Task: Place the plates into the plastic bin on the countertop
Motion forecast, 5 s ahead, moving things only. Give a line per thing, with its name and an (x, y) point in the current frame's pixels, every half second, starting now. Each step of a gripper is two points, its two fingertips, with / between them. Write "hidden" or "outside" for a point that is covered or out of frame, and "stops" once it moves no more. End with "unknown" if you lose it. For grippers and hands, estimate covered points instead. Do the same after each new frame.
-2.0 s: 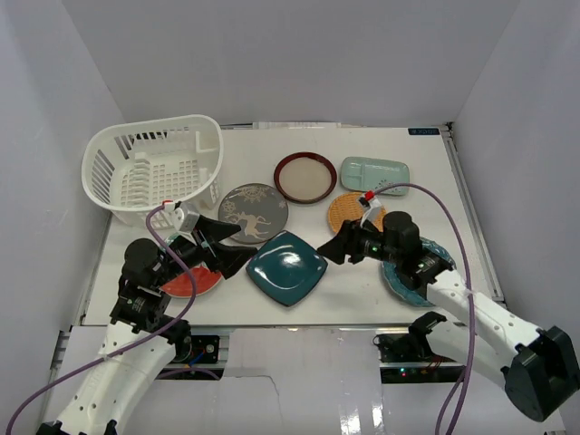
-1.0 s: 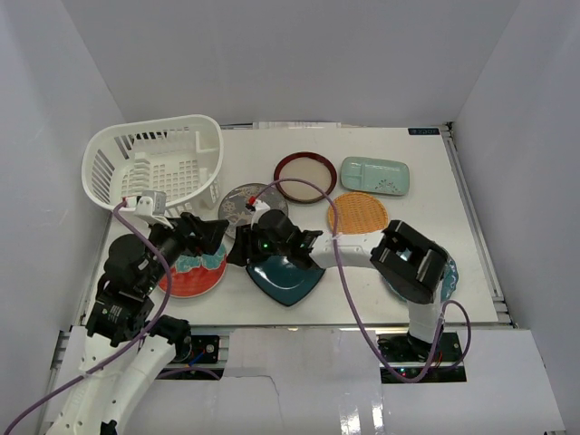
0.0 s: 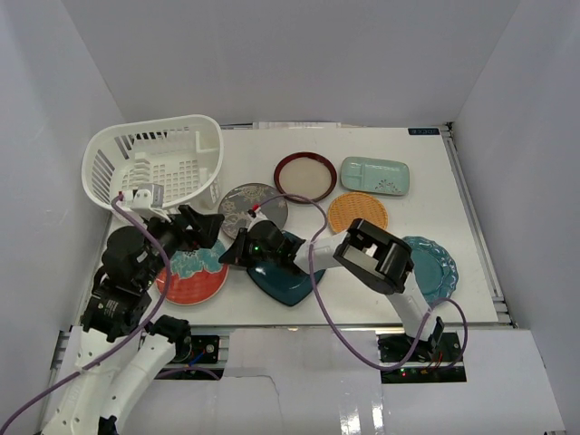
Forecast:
red and teal floral plate: (191, 269) (255, 248) (287, 226) (287, 232) (266, 199) (164, 162) (158, 175) (167, 186) (165, 193) stops
robot's left gripper: (195, 213)/(223, 214) (230, 207)/(250, 210) (240, 238)/(260, 237) (258, 235)/(258, 235) (235, 181)/(235, 181) (145, 176)/(145, 176) (143, 185)/(143, 185) (143, 200)/(156, 177) (134, 200)/(150, 176) (145, 198)/(165, 176) (151, 192)/(174, 172)
robot's right gripper: (220, 259)/(221, 259) (288, 240)/(288, 240) (320, 225)/(320, 225) (319, 227)/(321, 229) (328, 234)/(332, 234) (328, 251)/(337, 250) (325, 253)/(335, 252) (312, 234)/(318, 235) (291, 213)/(305, 217) (279, 212)/(290, 217) (279, 213)/(280, 213)

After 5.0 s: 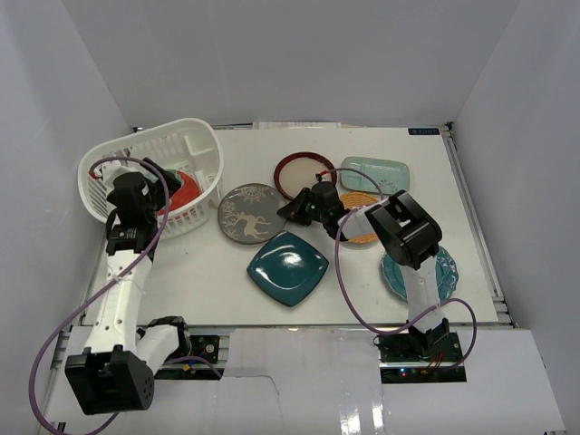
grey reindeer plate: (253, 213) (263, 211) (273, 219) (273, 221) (201, 160) (164, 159) (161, 183) (164, 190) stops
robot's left gripper: (148, 195)/(171, 174) (194, 201)/(216, 191) (221, 223)/(242, 214) (247, 215)/(247, 215) (217, 167)/(217, 167) (140, 166)/(140, 166) (137, 184)/(137, 184) (142, 193)/(146, 189) (128, 205)/(147, 183) (128, 187)/(150, 165) (226, 180)/(251, 176)
robot's right gripper: (279, 212)/(280, 213) (290, 209)/(290, 210) (301, 213)/(301, 213) (305, 217)/(305, 217) (304, 213)/(309, 216) (308, 224)/(316, 225) (310, 229)/(319, 229) (310, 211)/(323, 213) (325, 185)/(333, 188) (331, 182)/(341, 186) (324, 181)/(334, 185)

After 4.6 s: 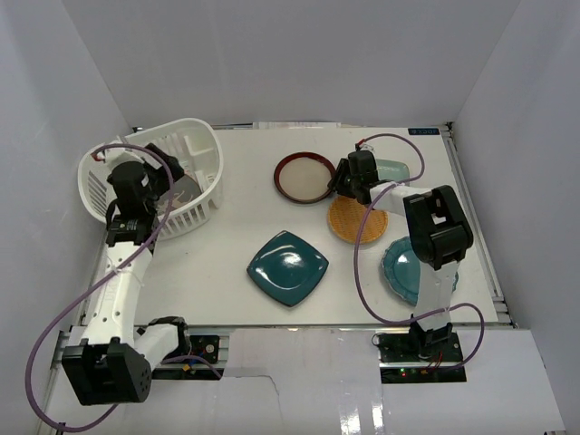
red-rimmed beige plate: (304, 178) (304, 180) (303, 182) (294, 196) (293, 200) (213, 154) (174, 176) (165, 186) (167, 191) stops
dark teal square plate: (287, 268) (287, 268) (287, 268) (287, 268) (287, 268) (287, 268) (287, 268) (287, 268) (287, 268) (286, 268) (289, 255)
robot's left gripper: (150, 176)/(175, 159) (235, 185)/(260, 182) (238, 200)/(264, 197) (251, 202)/(270, 196) (262, 193)/(262, 193) (178, 158)/(178, 158) (133, 181)/(133, 181) (140, 197)/(140, 197) (126, 202)/(145, 182) (140, 181)/(162, 161) (229, 209)/(248, 206)
robot's right gripper: (330, 185)/(340, 188) (326, 181)/(331, 183) (331, 182)/(331, 182) (324, 193)/(324, 193) (318, 195)/(325, 200) (317, 194)/(326, 200) (316, 215)/(329, 218) (330, 269)/(345, 271) (324, 269)/(334, 273) (312, 263)/(316, 265) (322, 254)/(322, 254)

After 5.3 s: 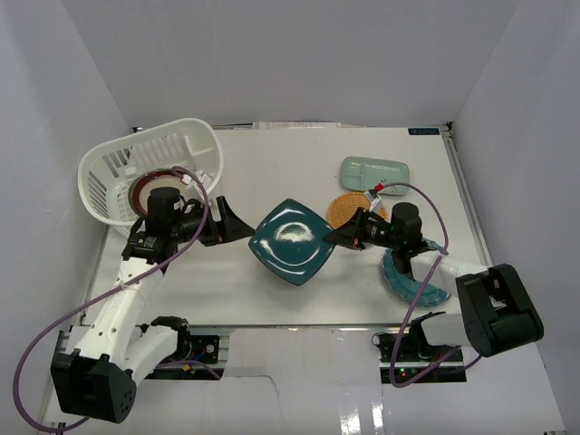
dark teal square plate: (294, 242) (295, 250) (266, 214) (212, 148) (164, 164) (153, 183) (164, 189) stops
teal scalloped plate: (419, 271) (419, 271) (419, 271) (419, 271) (419, 271) (419, 271) (419, 271) (419, 271) (419, 271) (419, 271) (409, 264)
robot's left gripper: (236, 234)/(254, 231) (265, 249)/(271, 249) (271, 245)/(271, 245) (179, 145)/(179, 145) (136, 173)/(136, 173) (138, 192)/(138, 192) (143, 203)/(158, 184) (131, 191)/(150, 169) (269, 217)/(288, 217) (294, 241)/(309, 255) (288, 241)/(302, 259)
robot's right gripper: (324, 237)/(324, 237) (322, 246)/(323, 246) (321, 241)/(326, 245) (326, 241)/(335, 244) (327, 251)/(339, 253) (328, 252)/(342, 255) (329, 252)/(344, 256) (343, 234)/(351, 235) (385, 218)/(390, 220) (449, 243)/(466, 271) (438, 266)/(451, 293)

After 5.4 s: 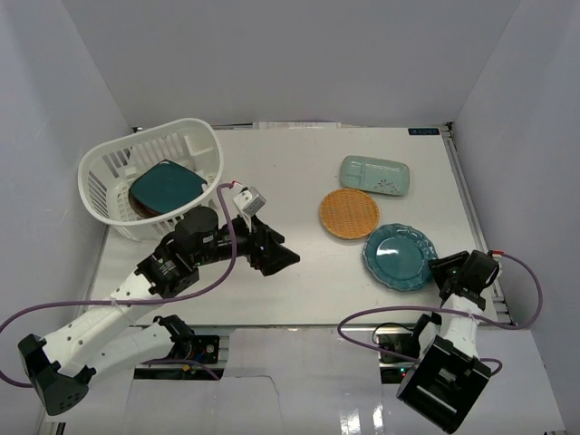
teal scalloped plate: (401, 257) (393, 250) (390, 242) (395, 222) (386, 204) (355, 205) (323, 196) (227, 157) (162, 150) (166, 171) (169, 178)
orange woven plate: (349, 214) (341, 210) (340, 210) (335, 209) (329, 208) stops
robot's left gripper: (285, 238)/(300, 256) (287, 236)/(303, 251) (296, 241)/(313, 248) (302, 246)/(319, 249) (307, 240)/(324, 243) (313, 224)/(327, 224) (312, 210)/(313, 210) (197, 154)/(198, 153) (154, 177)/(155, 176) (154, 185)/(155, 184) (140, 198)/(159, 177)
robot's right gripper: (430, 263)/(434, 271) (422, 262)/(423, 265) (421, 244)/(422, 245) (420, 229)/(420, 229) (432, 201)/(432, 201) (383, 195)/(383, 195) (371, 191)/(375, 198) (356, 211)/(364, 218) (346, 228)/(356, 232) (345, 232)/(359, 239) (349, 227)/(360, 236)

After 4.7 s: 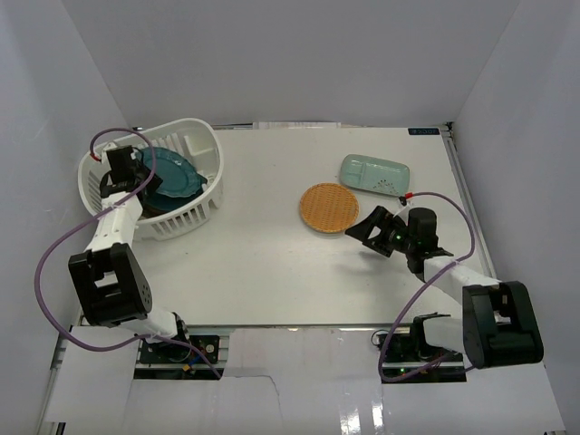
orange woven plate: (329, 208) (329, 208) (327, 211) (318, 209) (298, 193) (205, 154) (160, 165) (174, 180) stops
pale green rectangular plate: (375, 175) (375, 175) (375, 175) (375, 175) (375, 175) (375, 175) (375, 175) (375, 175) (374, 174) (366, 177) (347, 202)
robot's left gripper: (149, 187)/(156, 180) (129, 197)/(149, 175) (222, 179)/(248, 171) (275, 224)/(298, 225) (290, 204)/(290, 204) (175, 160)/(175, 160) (150, 180)/(150, 180) (137, 196)/(155, 173) (156, 173)/(178, 153) (258, 188)/(284, 185) (276, 202)/(301, 201)
robot's right gripper: (347, 231)/(362, 241) (344, 219)/(354, 229) (344, 224)/(345, 225) (336, 226)/(337, 226) (335, 223)/(340, 229) (335, 223)/(345, 227) (342, 211)/(357, 219) (382, 199)/(395, 214) (396, 189)/(403, 203) (395, 187)/(395, 188) (374, 206)/(374, 207)

